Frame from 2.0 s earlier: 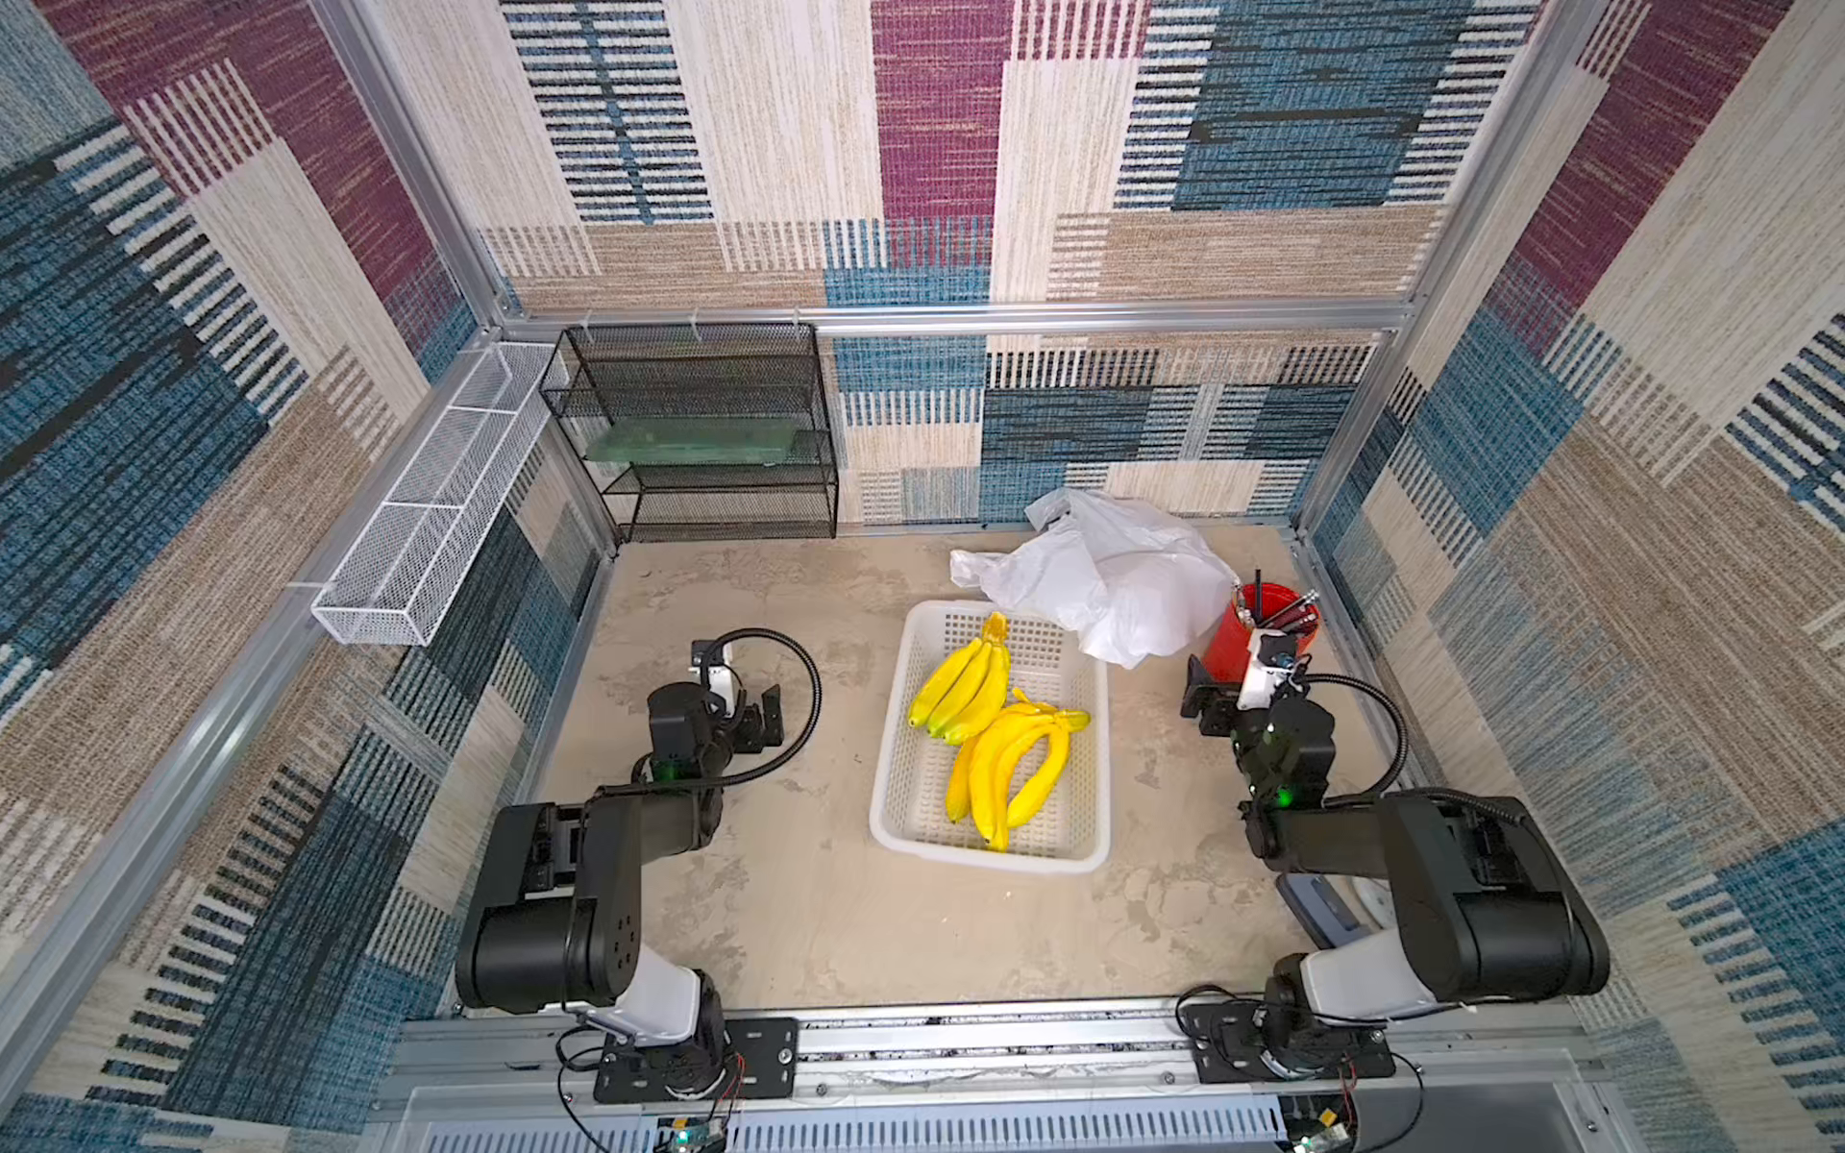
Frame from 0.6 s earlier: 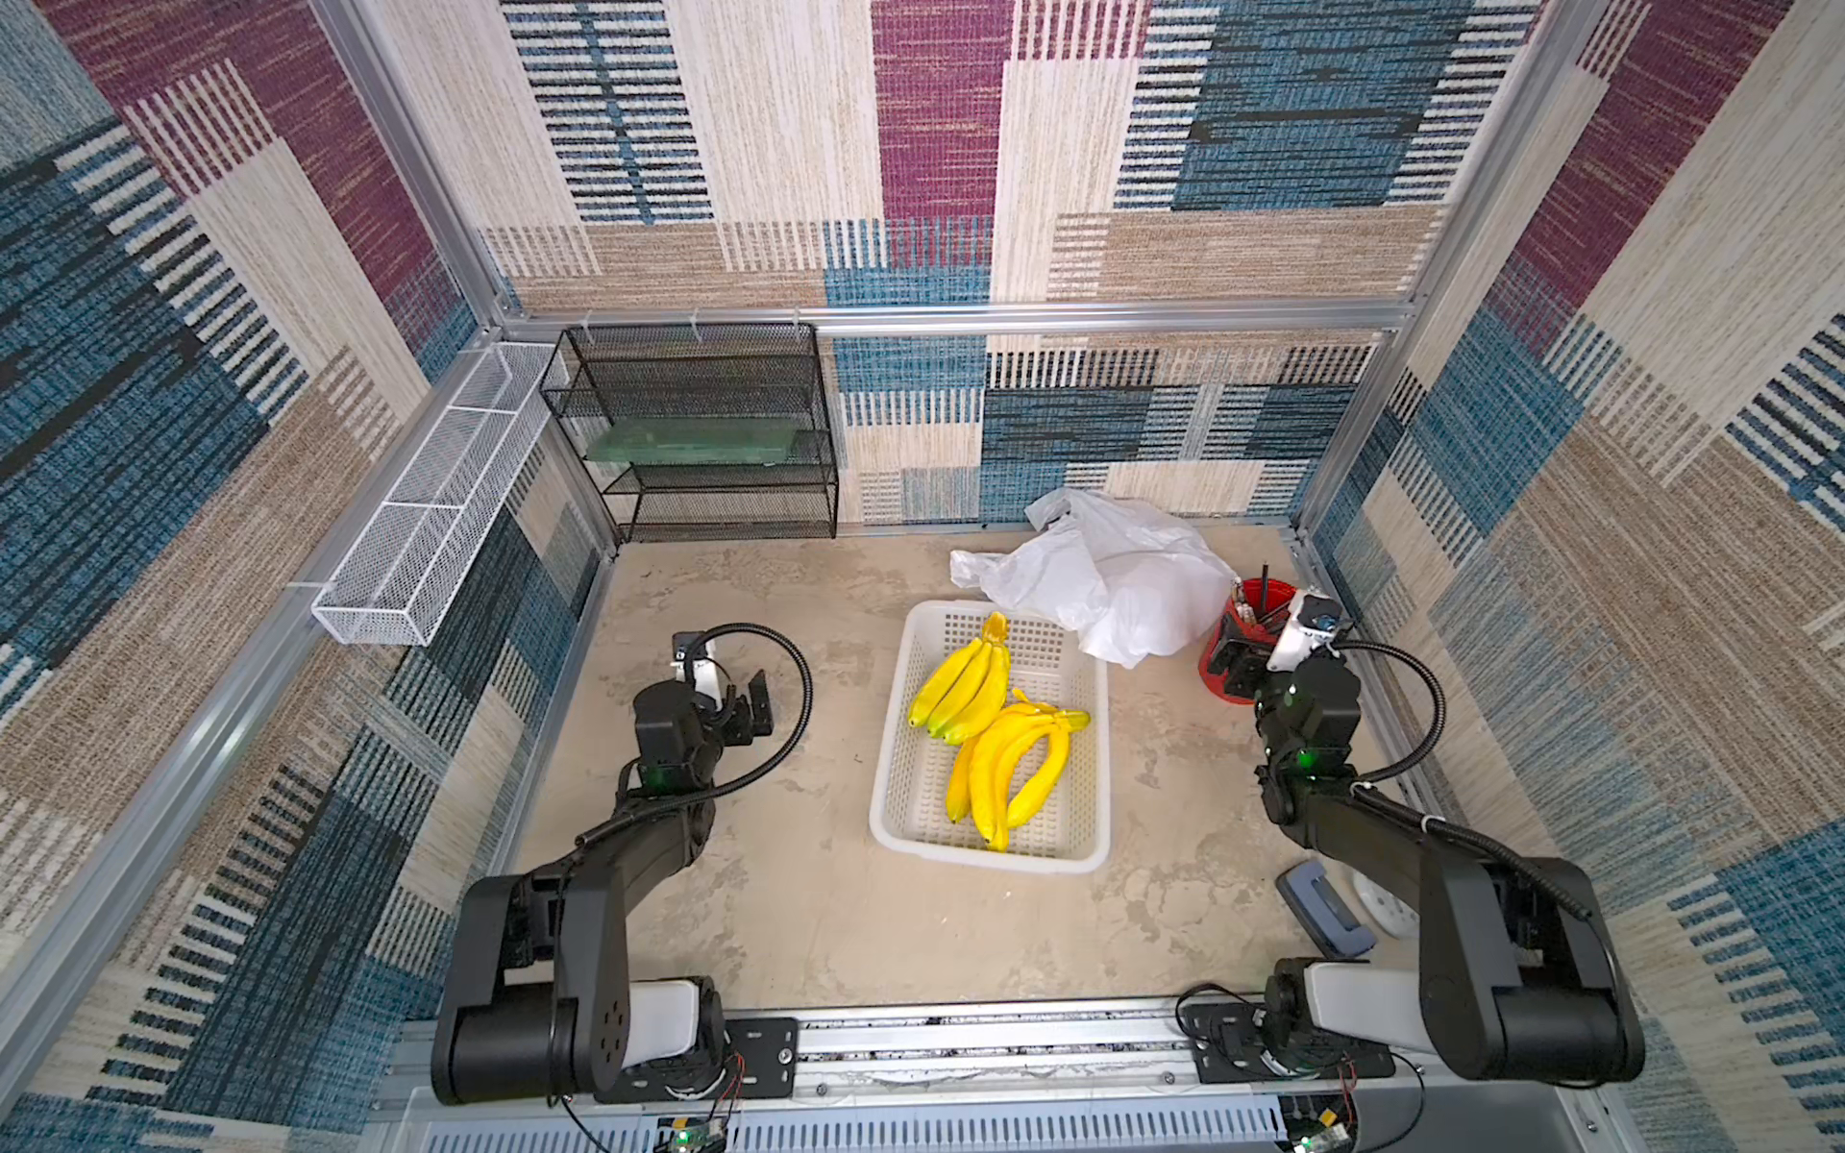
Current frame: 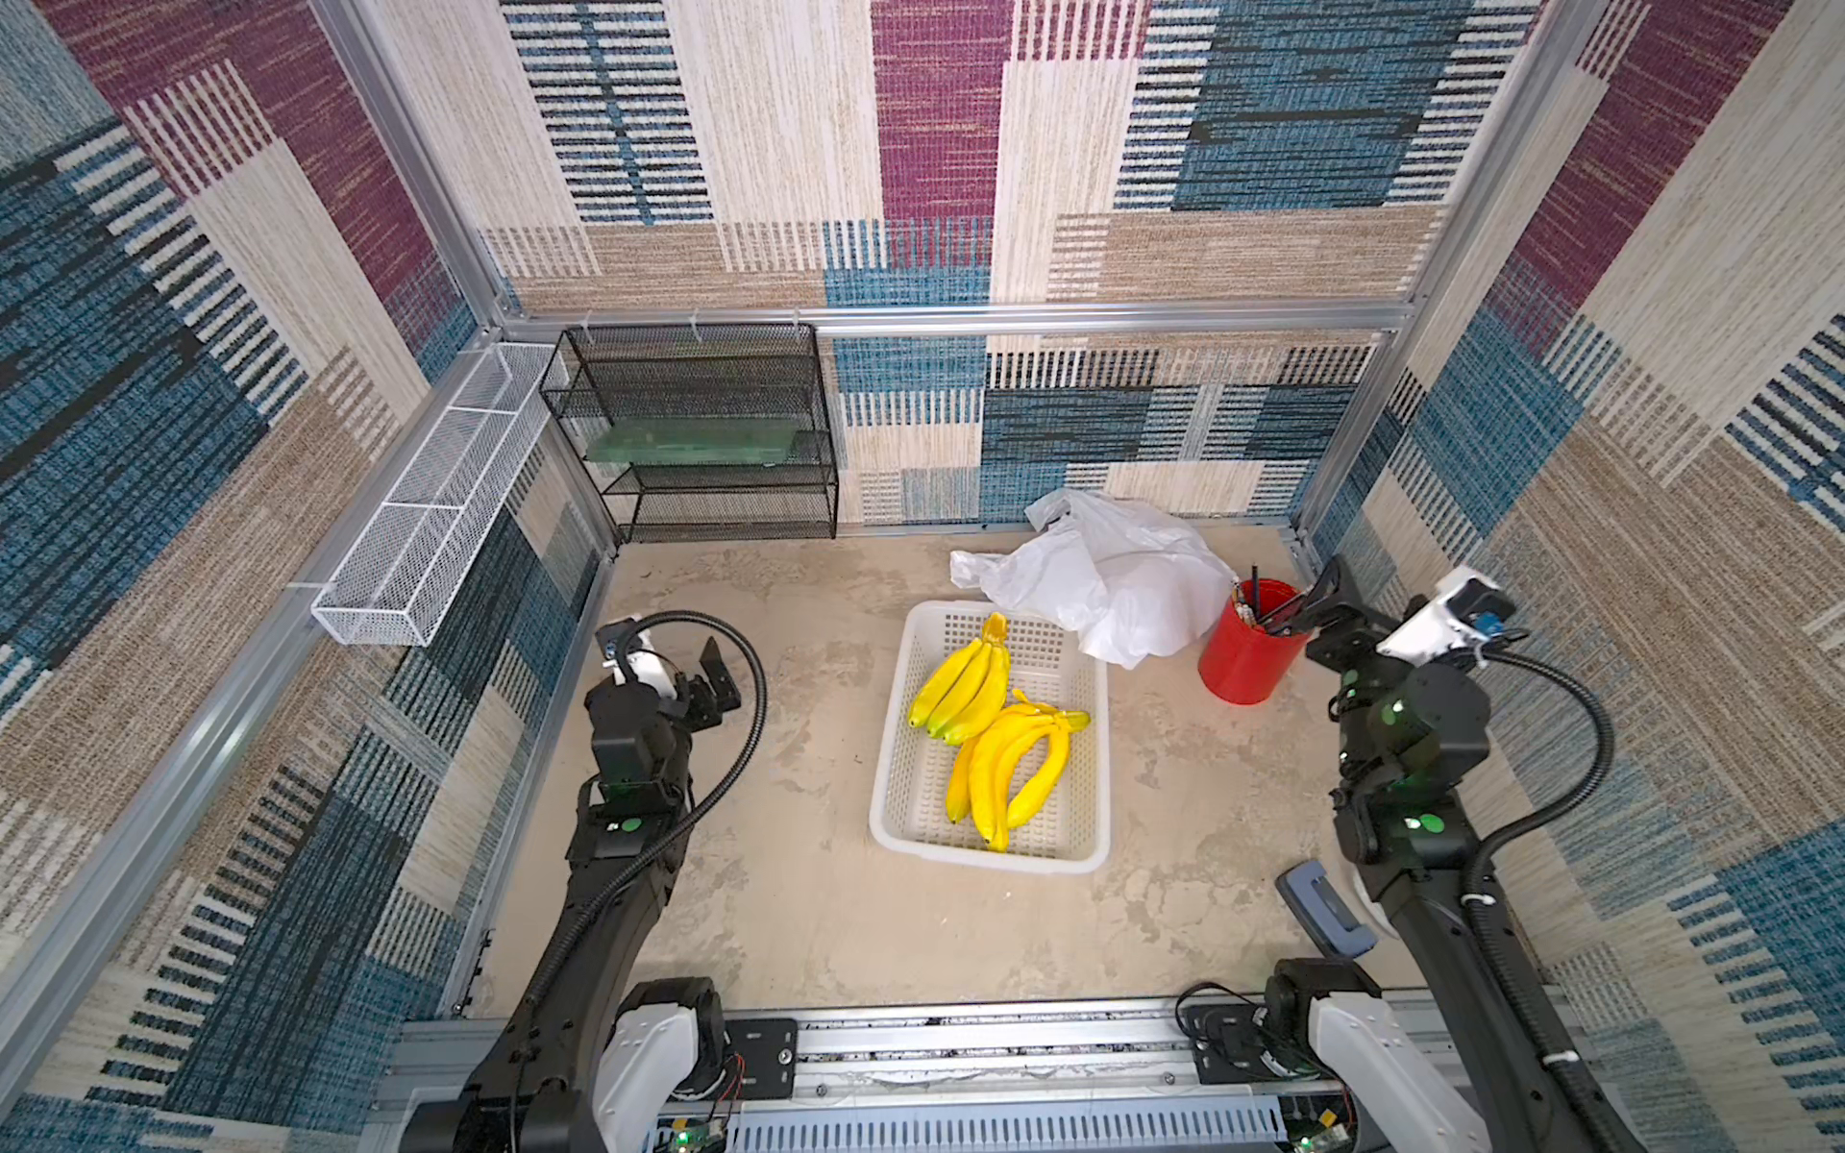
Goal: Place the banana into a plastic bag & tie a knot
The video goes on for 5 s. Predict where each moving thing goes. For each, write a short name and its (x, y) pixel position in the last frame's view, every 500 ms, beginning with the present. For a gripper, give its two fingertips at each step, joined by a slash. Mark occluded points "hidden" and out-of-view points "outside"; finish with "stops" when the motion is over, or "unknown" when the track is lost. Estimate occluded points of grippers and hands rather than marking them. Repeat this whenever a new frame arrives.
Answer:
white plastic bag: (1107, 576) (1107, 576) (1106, 577) (1104, 579) (986, 545) (839, 597) (859, 668) (864, 677) (885, 686) (878, 681) (857, 673)
robot's left gripper: (631, 665)/(709, 641) (702, 678)/(748, 627) (794, 718)/(840, 685) (800, 708)/(843, 679) (770, 664)/(817, 632) (619, 624)/(678, 563) (653, 754)/(728, 698) (693, 777)/(757, 716) (692, 783)/(761, 737) (680, 772)/(750, 739) (738, 709)/(741, 708)
robot's right gripper: (1338, 557)/(1414, 597) (1118, 508)/(1198, 521) (1038, 532)/(1107, 530) (1056, 554)/(1064, 554) (981, 512)/(984, 511) (872, 624)/(873, 622) (886, 676)/(887, 673) (912, 724)/(916, 696) (1057, 685)/(1117, 660) (1085, 718)/(1145, 716) (1053, 742)/(1107, 745)

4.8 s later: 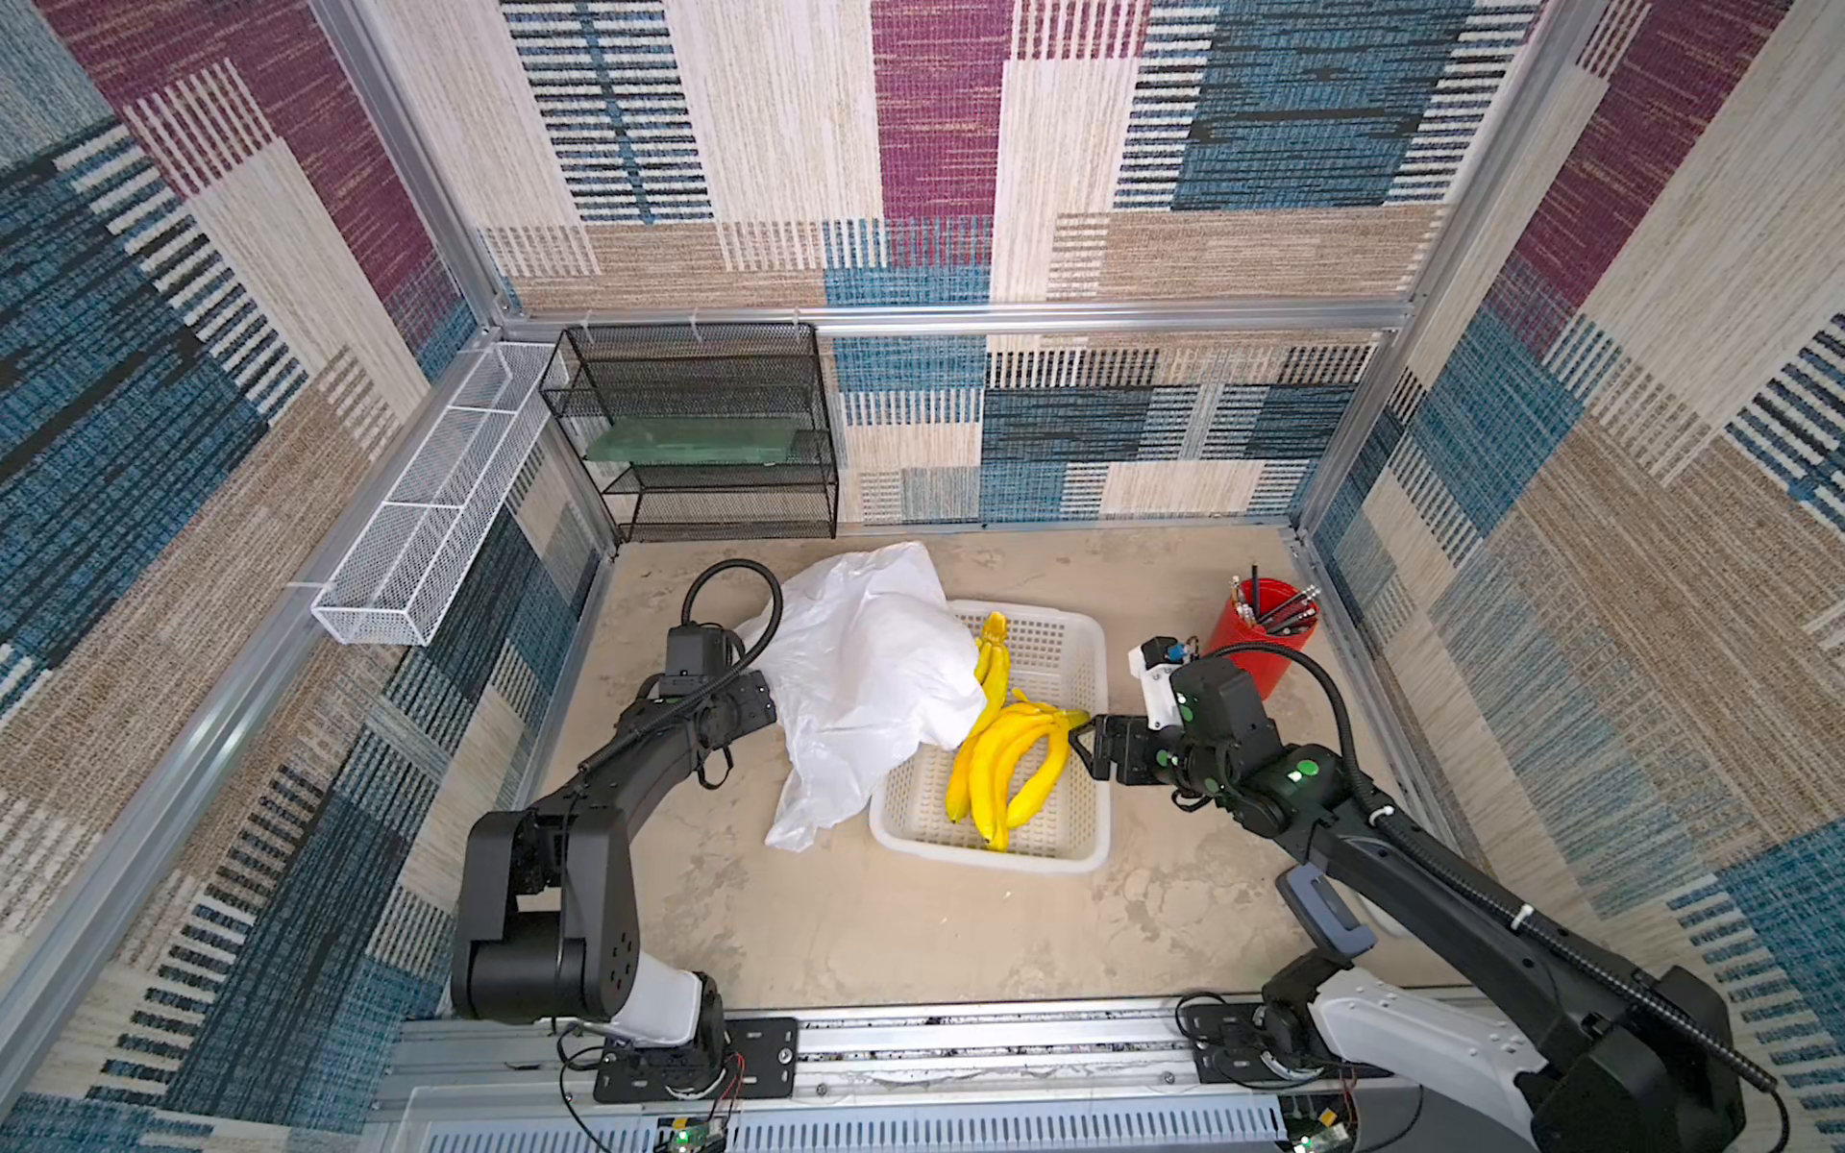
white plastic bag: (868, 675) (842, 672) (862, 643) (879, 614) (873, 609) (866, 603) (881, 628) (901, 660) (921, 664) (932, 661) (857, 649)
white plastic basket: (992, 732) (983, 732) (1035, 646) (1049, 614) stops
green-tipped banana bunch: (963, 683) (960, 680) (1000, 602) (1015, 576) stops
golden yellow banana bunch: (997, 761) (989, 758) (1041, 677) (1052, 646) stops
single yellow banana: (1041, 773) (1032, 770) (1084, 692) (1096, 657) stops
robot's left gripper: (713, 721)/(763, 700) (726, 705)/(728, 704) (709, 755)/(710, 754) (693, 733)/(724, 706) (712, 736)/(740, 707) (721, 741)/(747, 710) (678, 786)/(731, 742) (718, 802)/(789, 769) (747, 767)/(818, 748) (775, 768)/(820, 757) (759, 699)/(762, 698)
robot's right gripper: (1069, 737)/(1127, 738) (1061, 743)/(1091, 747) (1121, 642)/(1128, 645) (1068, 565)/(1124, 565) (903, 756)/(966, 732) (858, 706)/(892, 710) (892, 741)/(895, 741) (964, 718)/(965, 718) (990, 711)/(991, 711) (999, 700)/(1001, 700) (965, 668)/(966, 668)

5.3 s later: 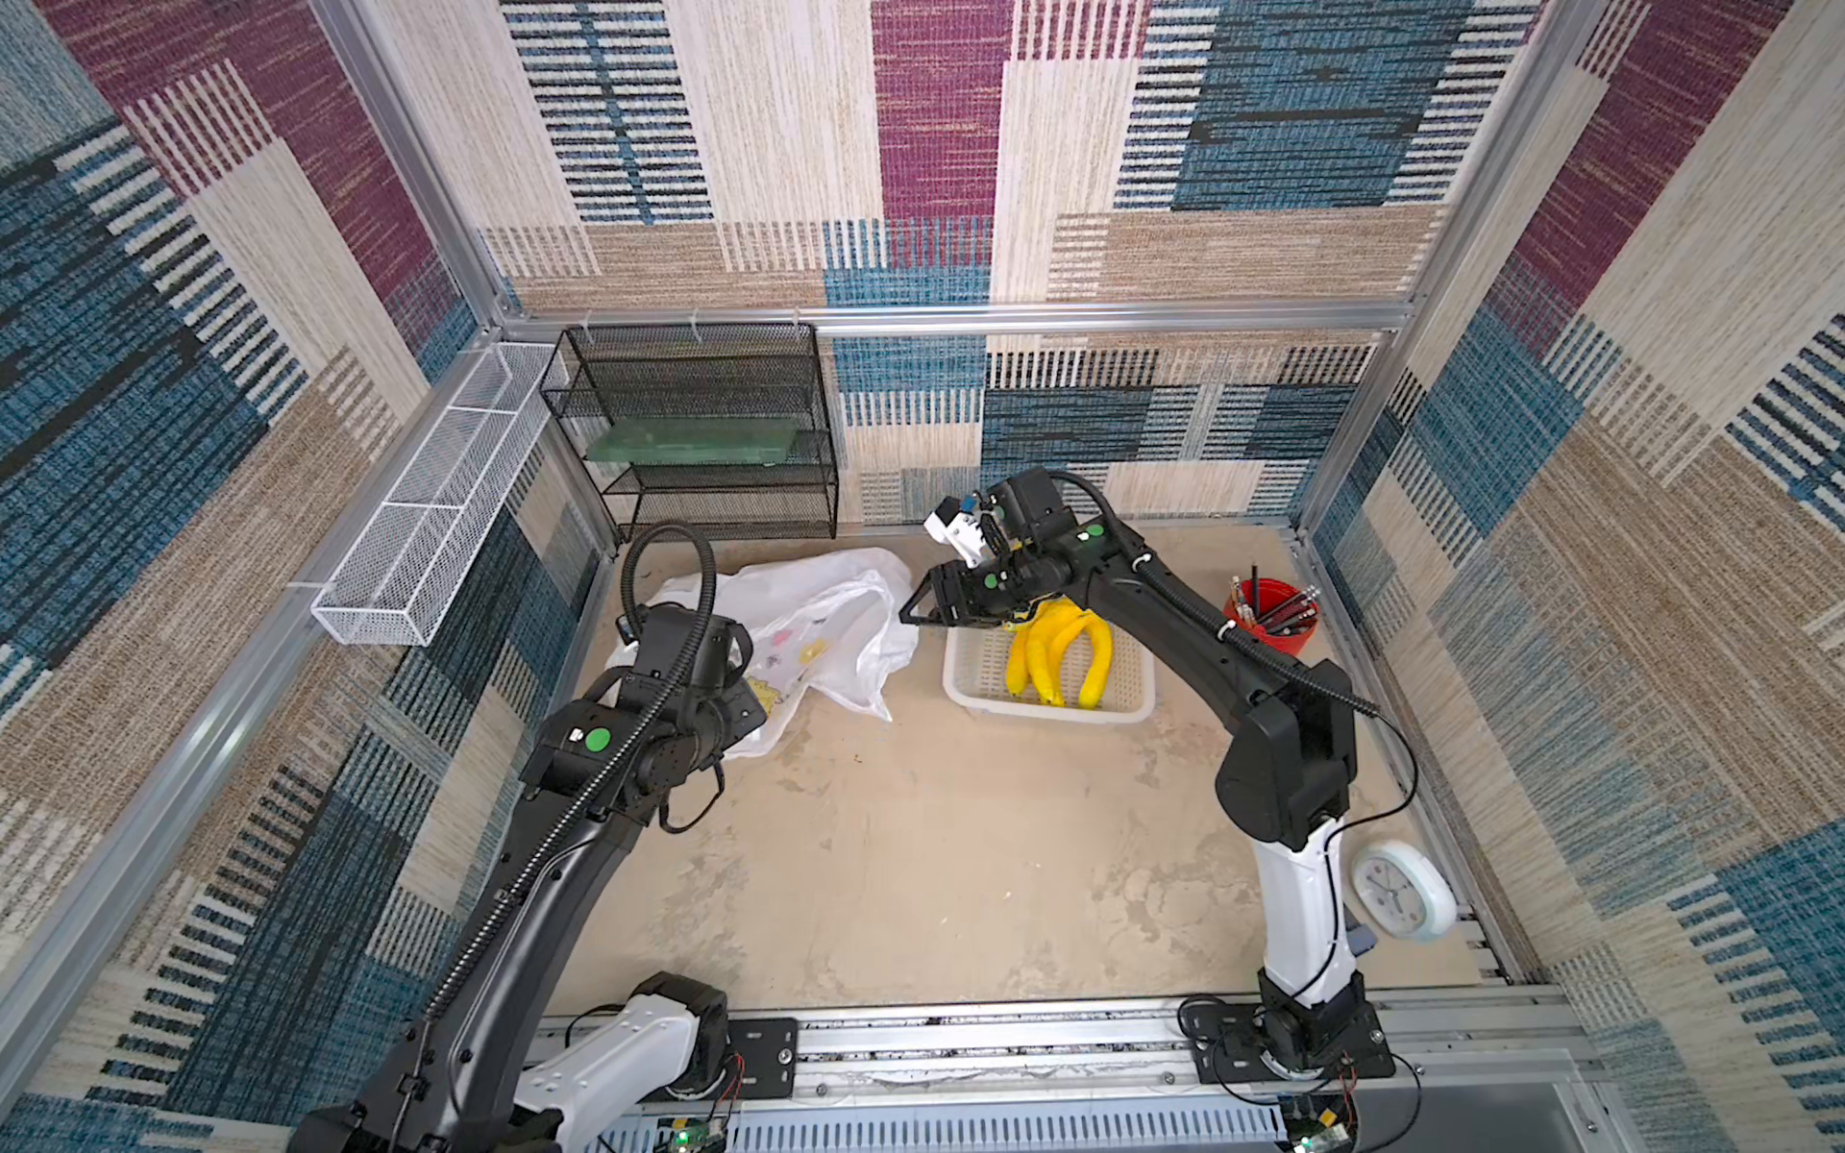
white plastic bag: (799, 640) (761, 721) (792, 731) (820, 736) (837, 742) (840, 743) (837, 738) (824, 731) (822, 718) (812, 710) (801, 704)
green-tipped banana bunch: (1015, 576) (1015, 576) (1015, 576) (1015, 576) (1015, 576) (1002, 586) (984, 599) stops
golden yellow banana bunch: (1052, 646) (1052, 646) (1052, 646) (1052, 646) (1051, 646) (1055, 632) (1020, 653) (910, 757) (865, 778) (844, 738) (825, 687)
robot's left gripper: (726, 708)/(727, 708) (731, 743)/(732, 743) (756, 722)/(757, 721) (770, 682)/(771, 682) (780, 702)/(781, 702) (782, 708)/(783, 707) (783, 707)/(784, 706) (784, 700)/(785, 700) (787, 688)/(787, 688) (800, 692)/(801, 692) (818, 692)/(819, 691)
robot's right gripper: (904, 614)/(933, 616) (1046, 583)/(1090, 593) (1070, 553)/(1113, 572) (1078, 567)/(1107, 614) (1103, 589)/(1120, 635) (1108, 601)/(1109, 604) (1054, 552)/(1060, 557) (887, 752)/(889, 746) (850, 732)/(850, 726) (845, 685)/(845, 680) (818, 644)/(820, 639)

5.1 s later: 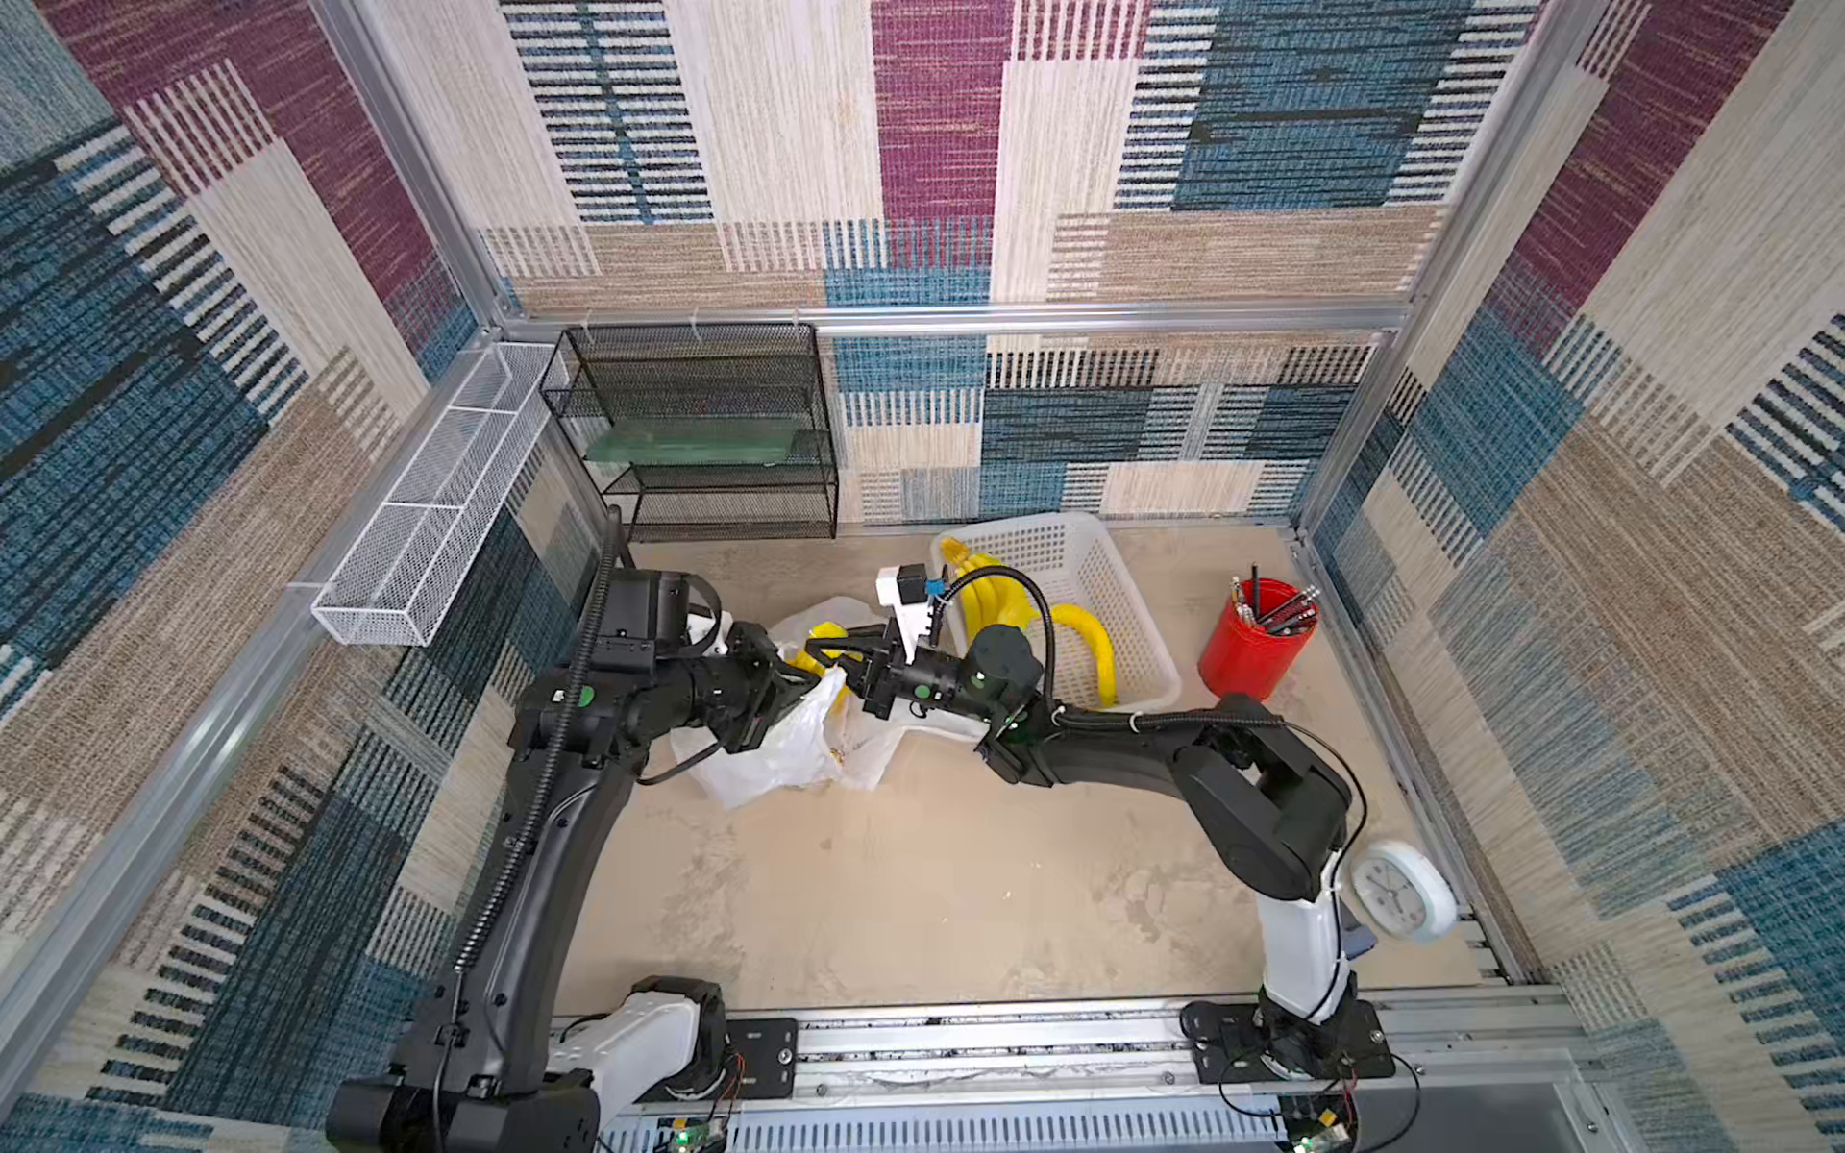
white plastic bag: (799, 703) (798, 712) (810, 715) (824, 715) (822, 715) (820, 713) (814, 671) (807, 627) (823, 706) (840, 696) (832, 689)
golden yellow banana bunch: (822, 677) (825, 711) (825, 749) (830, 744) (828, 744) (827, 742) (827, 701) (828, 648) (839, 703) (862, 700) (863, 696)
robot's left gripper: (819, 680)/(819, 679) (796, 662)/(796, 661) (769, 722)/(770, 722) (767, 745)/(768, 744) (767, 751)/(768, 750) (763, 752)/(764, 751) (732, 680)/(732, 679) (643, 559)/(644, 558) (694, 719)/(694, 718) (697, 714)/(697, 713) (671, 692)/(671, 691)
robot's right gripper: (810, 641)/(812, 637) (759, 686)/(771, 667) (798, 674)/(827, 637) (986, 587)/(1020, 596) (897, 707)/(943, 695) (904, 723)/(947, 699) (912, 596)/(916, 595) (960, 520)/(962, 519) (949, 615)/(989, 604) (1038, 538)/(1089, 551) (983, 551)/(1031, 548)

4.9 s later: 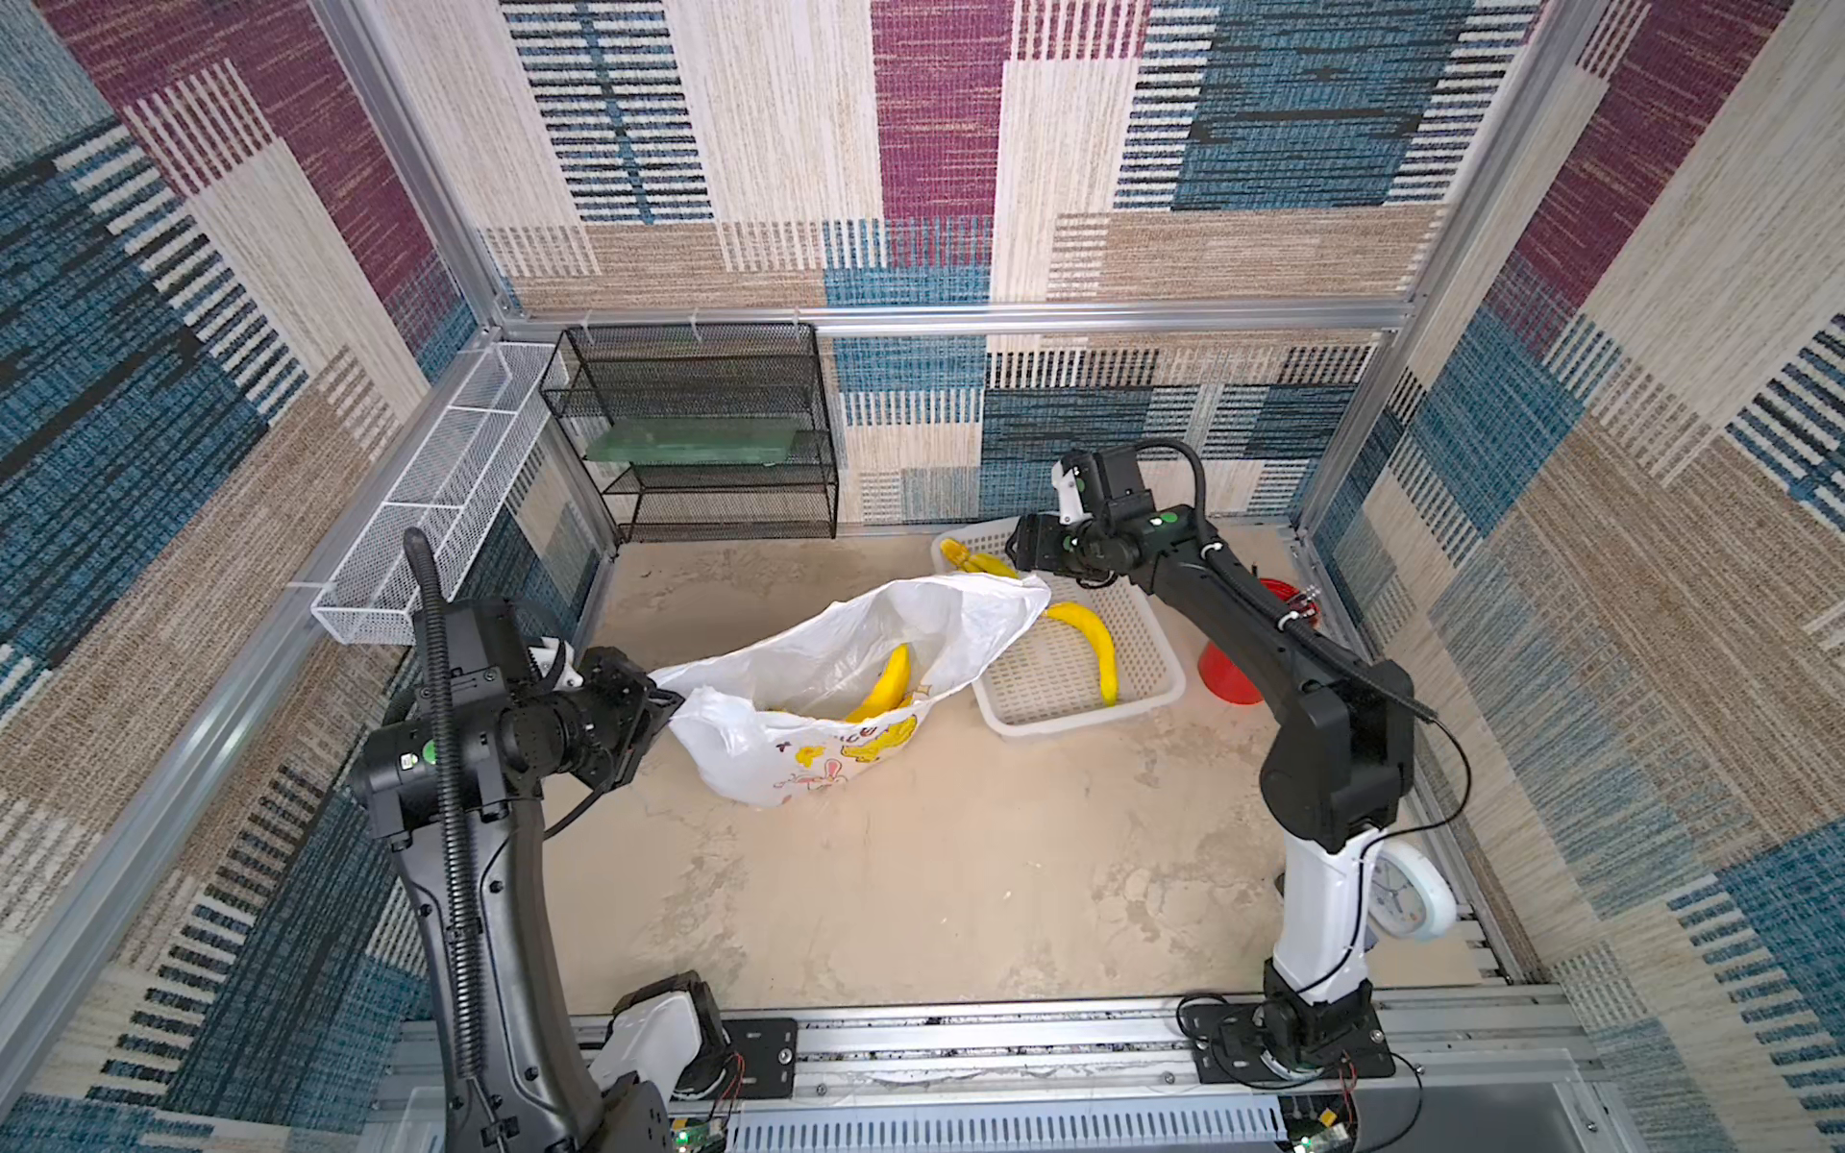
white plastic bag: (836, 692) (825, 685) (816, 678) (800, 664) (798, 663) (796, 663) (791, 659) (782, 659) (774, 675) (770, 699) (775, 699)
white plastic basket: (1052, 623) (1052, 623) (1038, 623) (995, 625) stops
green-tipped banana bunch: (989, 597) (991, 598) (997, 595) (1006, 580) (965, 545) (823, 599) (822, 611) (822, 680) (808, 736) (778, 765) (781, 766)
golden yellow banana bunch: (862, 698) (865, 694) (859, 691) (840, 689) (839, 689) (839, 689) (837, 689) (828, 707) (816, 731) stops
single yellow banana: (1090, 640) (1090, 640) (1071, 647) (1016, 670) stops
robot's left gripper: (680, 698)/(681, 697) (660, 689)/(660, 688) (662, 689)/(662, 689) (665, 693)/(665, 692) (665, 698)/(665, 697) (664, 693)/(665, 692) (660, 664)/(661, 663) (654, 641)/(654, 640) (668, 654)/(668, 653) (676, 672)/(676, 671) (676, 673)/(677, 671)
robot's right gripper: (1007, 547)/(1056, 554) (938, 544)/(981, 525) (949, 546)/(975, 535) (1004, 506)/(1009, 505) (968, 445)/(974, 442) (800, 503)/(805, 497) (787, 536)/(791, 530) (785, 638)/(787, 631) (750, 748)/(745, 695) (775, 649)/(800, 572) (984, 607)/(1031, 625)

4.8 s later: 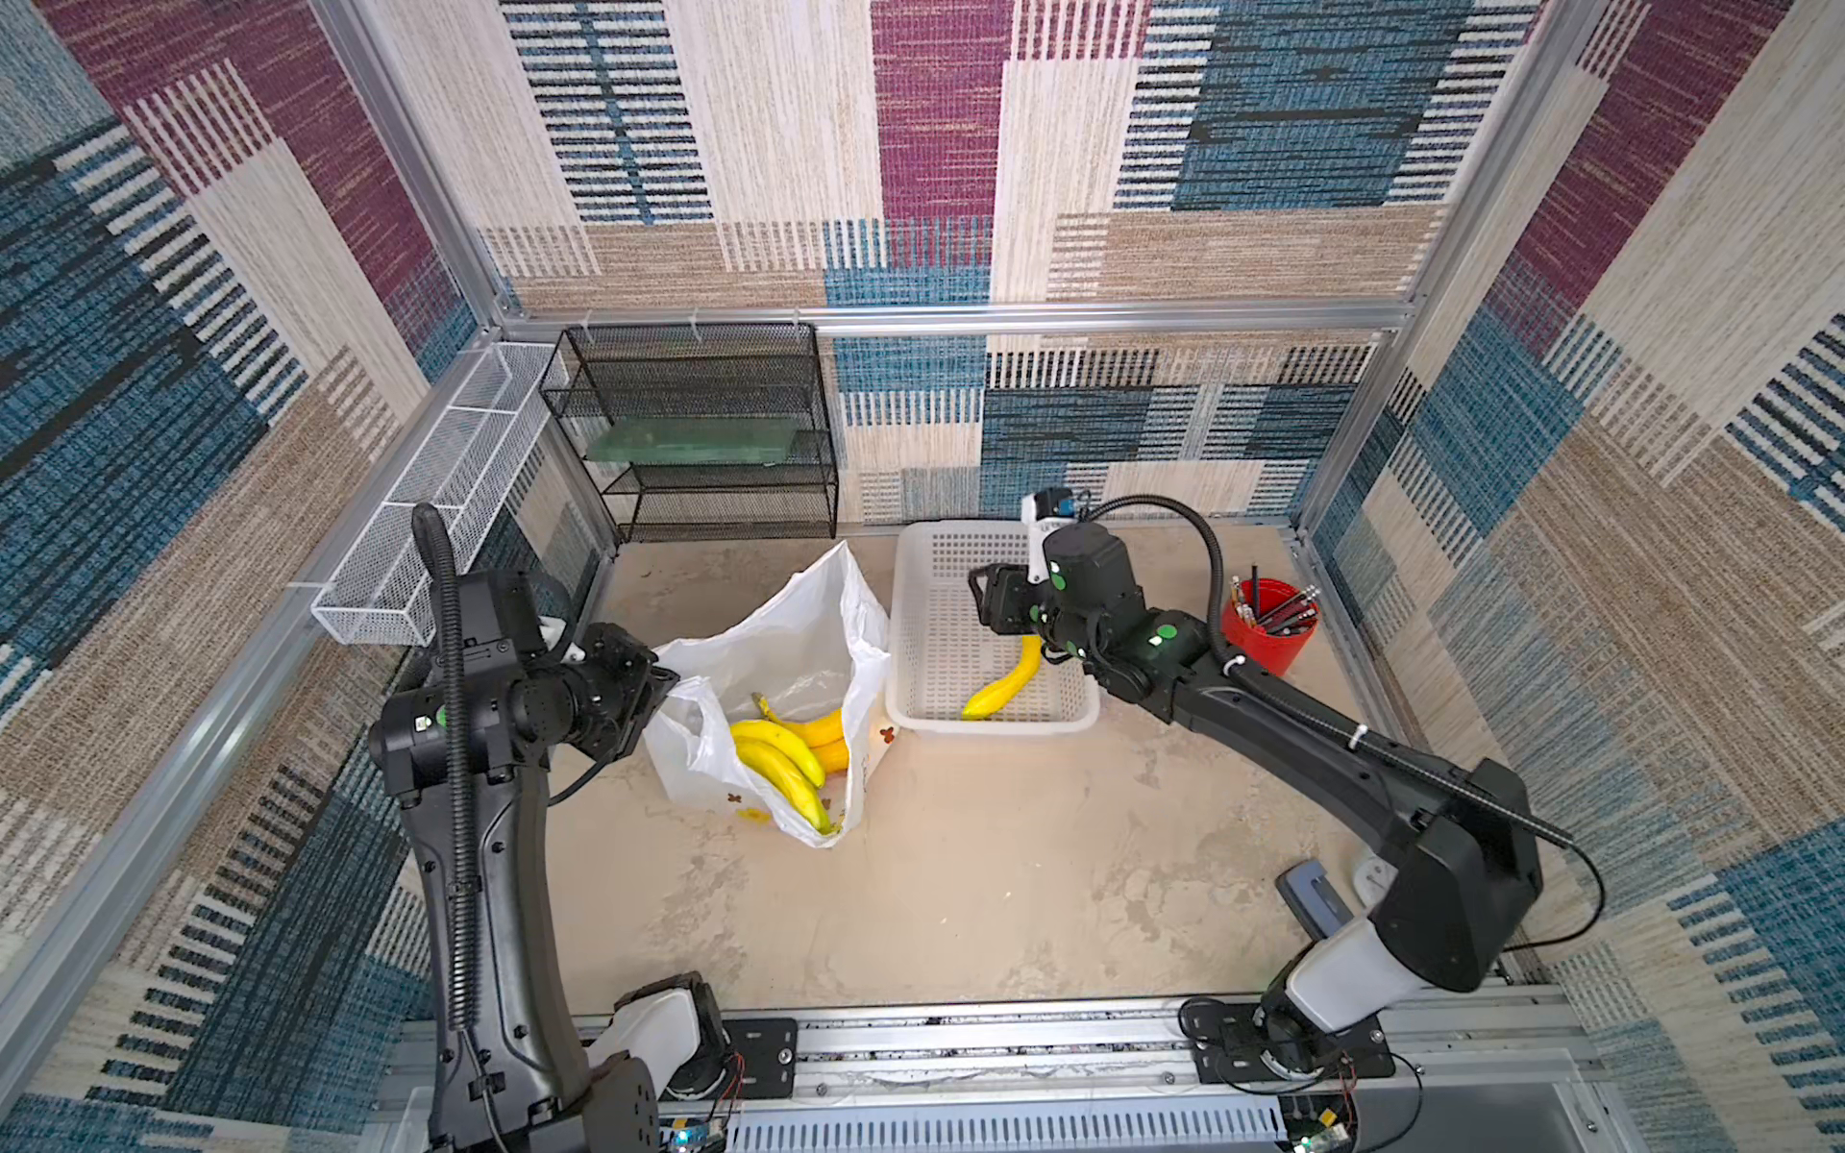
single yellow banana: (1012, 672) (1010, 663) (1002, 618) (921, 603) (730, 635) (748, 647) (768, 656) (769, 679) (773, 706) stops
robot's right gripper: (966, 577)/(1008, 578) (1005, 653)/(1047, 682) (1010, 657)/(1025, 668) (956, 570)/(975, 569) (771, 655)/(787, 637) (788, 639)/(802, 625) (817, 671)/(829, 653) (762, 686)/(804, 627) (906, 595)/(967, 571) (905, 677)/(971, 653) (912, 630)/(921, 626)

